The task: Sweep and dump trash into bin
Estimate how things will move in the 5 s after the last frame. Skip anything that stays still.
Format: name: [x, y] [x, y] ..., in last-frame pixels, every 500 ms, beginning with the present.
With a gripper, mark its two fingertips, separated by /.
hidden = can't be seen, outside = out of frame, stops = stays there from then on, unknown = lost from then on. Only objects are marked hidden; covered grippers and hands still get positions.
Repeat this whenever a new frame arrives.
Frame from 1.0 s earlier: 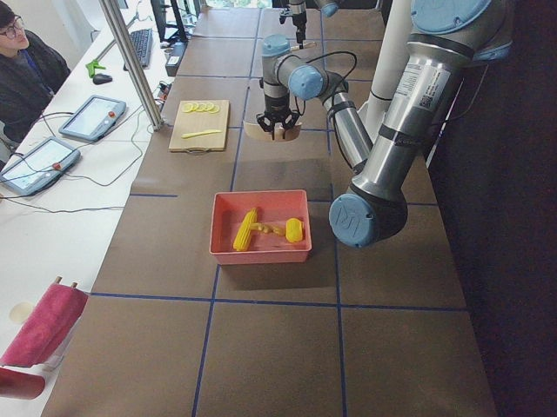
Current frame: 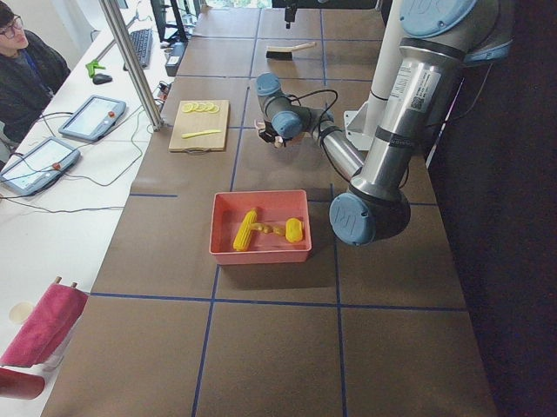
beige dustpan: [278, 133] [280, 140] [282, 148] stops
robot's left gripper: [277, 146]/[285, 145] [278, 155]/[286, 154] [278, 158]/[287, 157] [274, 155]/[295, 151] [263, 158]/[286, 153] [234, 198]/[257, 187] [208, 267]/[229, 245] [229, 305]/[242, 276] [250, 295]/[256, 264] [253, 295]/[258, 264] [255, 298]/[259, 267]
robot's right gripper: [290, 29]/[294, 23] [289, 28]/[293, 22] [289, 28]/[293, 21] [287, 26]/[292, 20] [283, 22]/[288, 16] [279, 19]/[284, 14] [276, 18]/[281, 13] [276, 18]/[280, 13] [278, 13]/[280, 8] [283, 10]/[284, 4] [288, 4]/outside

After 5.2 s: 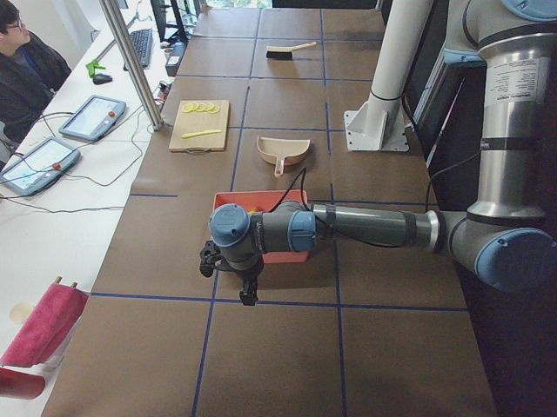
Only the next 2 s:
robot's left gripper: [255, 299]/[259, 268] [254, 301]/[259, 271] [256, 303]/[260, 272] [261, 309]/[265, 277] [262, 310]/[265, 278]

